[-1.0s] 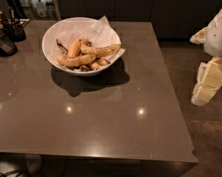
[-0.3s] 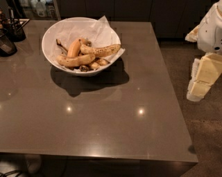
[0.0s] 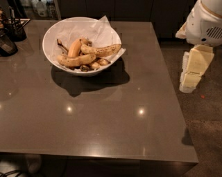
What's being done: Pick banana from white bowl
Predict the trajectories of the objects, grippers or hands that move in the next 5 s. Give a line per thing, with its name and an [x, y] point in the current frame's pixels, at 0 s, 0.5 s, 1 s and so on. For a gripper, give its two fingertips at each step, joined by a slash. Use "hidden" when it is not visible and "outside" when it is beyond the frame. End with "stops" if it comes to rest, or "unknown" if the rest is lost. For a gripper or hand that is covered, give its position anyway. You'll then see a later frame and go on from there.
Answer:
robot gripper: [186, 91]/[177, 36] [167, 78]/[157, 31] [156, 73]/[142, 31] [150, 67]/[137, 25] [136, 54]/[125, 13] [132, 53]/[124, 13] [128, 54]/[121, 15] [124, 55]/[118, 19] [120, 57]/[115, 22] [114, 56]/[109, 22] [110, 55]/[105, 22]

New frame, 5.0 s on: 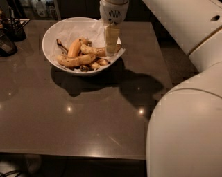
brown-spotted banana: [101, 51] [101, 51] [101, 51] [101, 51] [101, 51] [100, 49] [100, 49] [101, 45] [102, 41] [97, 48] [91, 55]
robot gripper: [110, 55]/[105, 22] [107, 55]/[103, 23] [104, 56]/[102, 27] [102, 59]/[101, 31] [101, 58]/[101, 39] [101, 55]/[101, 46] [101, 55]/[101, 46] [103, 51]/[103, 42] [105, 47]/[105, 38] [100, 55]/[100, 45] [95, 63]/[95, 52]

